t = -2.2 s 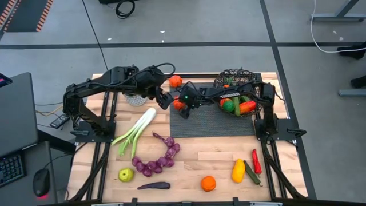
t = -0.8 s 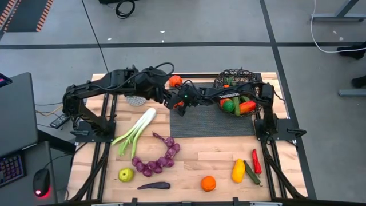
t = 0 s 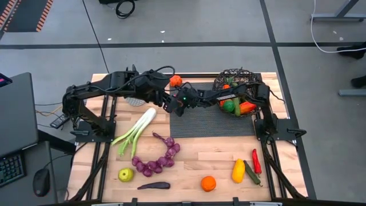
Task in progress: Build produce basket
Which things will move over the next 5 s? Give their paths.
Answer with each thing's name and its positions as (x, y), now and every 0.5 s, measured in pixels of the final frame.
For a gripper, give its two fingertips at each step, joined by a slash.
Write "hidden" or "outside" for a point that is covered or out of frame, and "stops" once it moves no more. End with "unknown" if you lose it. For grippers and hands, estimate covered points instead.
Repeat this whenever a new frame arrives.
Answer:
small orange pumpkin: (179, 103) (195, 91) (225, 82) (230, 91) stops
small orange pumpkin: (176, 81) (176, 81) (176, 81) (176, 81) (176, 81) (176, 81) (176, 81) (174, 80) (172, 80) (170, 80) (181, 76)
robot's left gripper: (170, 96)/(181, 104) (171, 88)/(180, 98) (170, 78)/(180, 90) (169, 82)/(179, 92) (164, 78)/(175, 86) (164, 75)/(177, 80) (162, 78)/(174, 81) (161, 83)/(172, 85) (162, 88)/(174, 91) (163, 92)/(174, 96) (164, 95)/(175, 99)
robot's right gripper: (174, 106)/(181, 98) (193, 96)/(202, 89) (222, 87)/(234, 82) (226, 87)/(239, 81) (198, 77)/(209, 72) (179, 85)/(188, 77) (173, 84)/(182, 77) (170, 84)/(179, 77) (168, 84)/(177, 77) stops

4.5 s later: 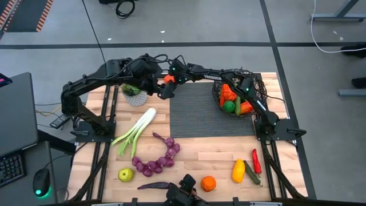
small orange pumpkin: (170, 80) (181, 76) (193, 72) (208, 69) (225, 81) (225, 80) (222, 84) (222, 84) hidden hidden (222, 84)
robot's left gripper: (163, 92)/(174, 96) (164, 95)/(175, 99) (164, 91)/(176, 96) (168, 88)/(179, 93) (169, 90)/(179, 96) (164, 93)/(175, 100) (163, 93)/(174, 100) (148, 103)/(157, 115) (147, 114)/(156, 127) (145, 117)/(153, 131) (149, 112)/(152, 129)
robot's right gripper: (170, 85)/(175, 80) (169, 82)/(174, 77) (182, 77)/(188, 72) (208, 75)/(215, 69) (220, 85)/(226, 79) (222, 82)/(230, 76) (229, 81)/(238, 77) (214, 94)/(221, 89) (205, 104)/(211, 96) (205, 123)/(210, 115) (209, 158)/(218, 153)

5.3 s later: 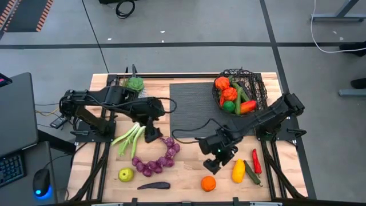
round orange: (208, 184) (208, 184) (208, 184) (209, 186) (209, 188) (209, 188) hidden (206, 116) (221, 90) (232, 84) hidden
robot's left gripper: (159, 120)/(163, 135) (166, 122)/(176, 130) (165, 121)/(174, 132) (161, 129)/(172, 139) (160, 135)/(172, 142) (163, 131)/(176, 137) (165, 134)/(178, 139) (165, 133)/(178, 139) (176, 121)/(188, 126) (182, 116)/(192, 123) (182, 116)/(192, 123)
robot's right gripper: (215, 175)/(224, 167) (220, 182)/(223, 167) (211, 184)/(211, 167) (213, 195)/(209, 178) (215, 195)/(210, 179) (215, 189)/(212, 177) (209, 164)/(209, 152) (205, 122)/(211, 113) (222, 94)/(231, 88) (237, 86)/(248, 80) (233, 92)/(246, 85)

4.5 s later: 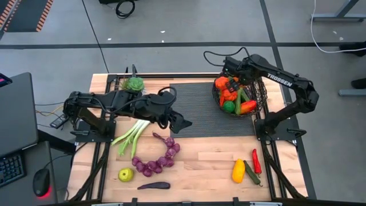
round orange: (232, 84) hidden hidden (254, 95) stops
yellow pepper: (238, 171) (238, 171) (238, 171) (238, 171) (238, 171) (238, 171) (238, 171) (239, 173) (234, 173) (227, 139) (232, 121)
robot's left gripper: (182, 116)/(192, 123) (182, 116)/(192, 123) (182, 116)/(192, 123) (183, 119)/(191, 130) (183, 120)/(190, 132) (183, 122)/(190, 132) (181, 129)/(188, 140) (180, 132)/(188, 141) (179, 132)/(187, 142) (178, 134)/(186, 144) (177, 134)/(185, 144)
robot's right gripper: (237, 86)/(248, 80) (233, 92)/(246, 85) (229, 120)/(241, 113) (233, 143)/(248, 137) (239, 169)/(254, 165) (236, 174)/(250, 172) (233, 170)/(246, 168) (235, 167)/(244, 166) (229, 170)/(235, 169) (220, 135)/(226, 134) (228, 102)/(235, 103)

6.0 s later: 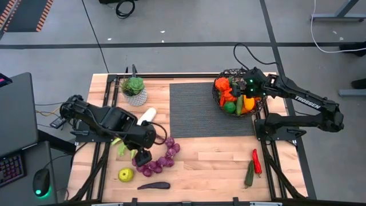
purple eggplant: (155, 186) (155, 186) (155, 186) (155, 186) (157, 183) (170, 164) (184, 131) (196, 101) (198, 99) stops
robot's left gripper: (141, 147)/(148, 162) (143, 168)/(147, 185) (156, 175)/(158, 193) (158, 179)/(158, 195) (162, 180)/(162, 186) (173, 164)/(175, 169) (187, 117)/(190, 119) (193, 92)/(197, 92) (194, 91)/(198, 91) (194, 92)/(199, 93) (190, 90)/(198, 92)
robot's right gripper: (230, 93)/(242, 93) (218, 102)/(227, 100) (219, 112)/(226, 109) (221, 117)/(228, 113) (221, 118)/(228, 113) (222, 121)/(227, 117) (216, 112)/(214, 106) (204, 111)/(203, 104) (197, 106)/(197, 100) stops

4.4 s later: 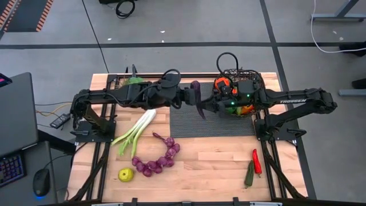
purple eggplant: (198, 99) (197, 98) (212, 90) (227, 82) (231, 83) (233, 85) hidden hidden hidden hidden hidden
robot's left gripper: (194, 92)/(198, 92) (192, 92)/(200, 94) (172, 93)/(181, 96) (172, 105)/(180, 110) (168, 112)/(176, 119) (157, 122)/(165, 130) (143, 139)/(152, 147) (129, 166)/(140, 176) (130, 166)/(140, 177) (119, 169)/(127, 180) (119, 175)/(126, 186)
robot's right gripper: (197, 105)/(197, 103) (197, 104)/(197, 102) (208, 95)/(210, 94) (226, 85)/(228, 85) (230, 87)/(235, 88) (228, 93)/(235, 93) (212, 94)/(215, 92) (212, 110)/(213, 103) stops

